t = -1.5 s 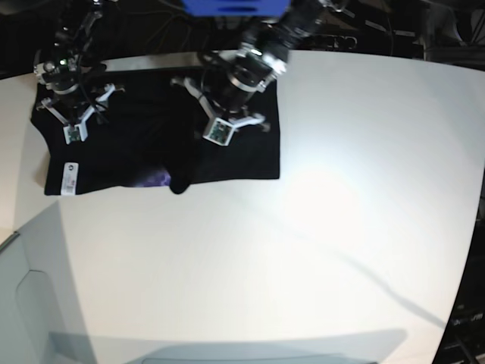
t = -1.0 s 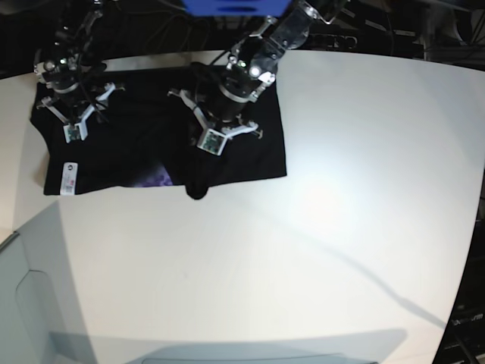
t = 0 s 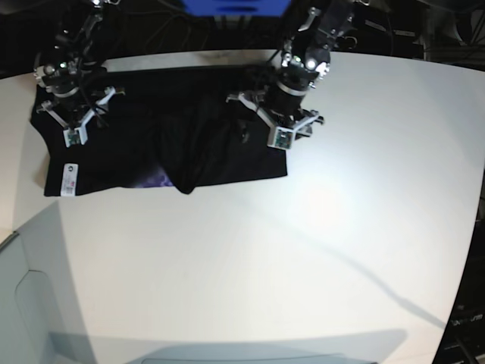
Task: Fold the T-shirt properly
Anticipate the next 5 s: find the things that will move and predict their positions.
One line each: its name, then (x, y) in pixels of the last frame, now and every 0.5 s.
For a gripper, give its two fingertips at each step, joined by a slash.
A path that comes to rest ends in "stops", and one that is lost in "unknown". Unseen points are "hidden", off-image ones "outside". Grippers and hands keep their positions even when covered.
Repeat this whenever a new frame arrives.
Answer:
black printed T-shirt: (160, 129) (160, 129) (160, 129) (160, 129) (160, 131) (155, 132) (154, 133) (165, 131) (185, 130) (206, 129) (226, 127)
robot's left gripper: (274, 149)/(244, 142) (172, 128)/(149, 106) (238, 157)/(210, 137) (342, 149)/(312, 143) (351, 150)/(322, 152) (333, 150)/(333, 150) (343, 150)/(343, 150) (325, 140)/(325, 140) (294, 145)/(294, 145) (294, 146)/(294, 146) (304, 143)/(304, 143)
robot's right gripper: (104, 123)/(86, 127) (104, 122)/(86, 126) (77, 139)/(58, 139) (69, 143)/(49, 141) (70, 151)/(51, 149) (65, 148)/(62, 147) (55, 159)/(52, 159) (103, 163)/(100, 163) (205, 153)/(201, 155) (259, 146)/(257, 148) (274, 139)/(271, 142)

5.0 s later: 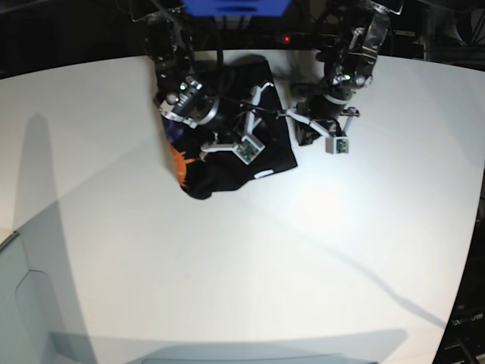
robot's left gripper: (304, 143)/(304, 143) (358, 143)/(357, 143) (385, 146)/(385, 146) (416, 153)/(416, 153) (411, 148)/(411, 148) (410, 141)/(410, 141) (410, 137)/(410, 137) (398, 134)/(395, 135) (324, 111)/(305, 117) (292, 97)/(280, 100) (252, 81)/(251, 81)
robot's right gripper: (274, 139)/(271, 142) (278, 147)/(253, 171) (240, 122)/(215, 142) (302, 74)/(287, 101) (263, 103)/(242, 128) (264, 114)/(244, 138) (297, 67)/(286, 95) (270, 98)/(253, 126) (215, 147)/(191, 168) (211, 148)/(187, 168) (200, 155)/(175, 174)

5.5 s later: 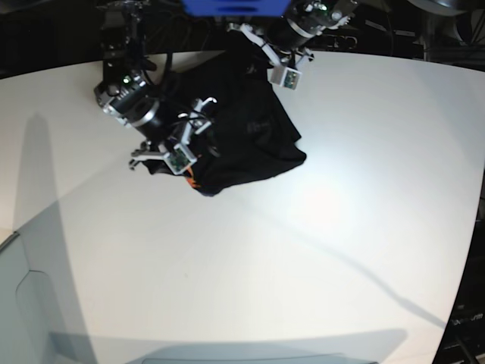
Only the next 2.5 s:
black printed T-shirt: (227, 120) (226, 119) (220, 123) (219, 120) (225, 113) (229, 106)
robot's left gripper: (243, 71)/(242, 70) (248, 68)/(247, 67) (257, 63)/(256, 63) (272, 74)/(271, 74) (275, 61)/(274, 60) (281, 60)/(267, 57)
robot's right gripper: (216, 153)/(192, 173) (237, 183)/(215, 203) (221, 192)/(199, 207) (186, 215)/(162, 228) (190, 203)/(164, 217) (197, 191)/(173, 206)

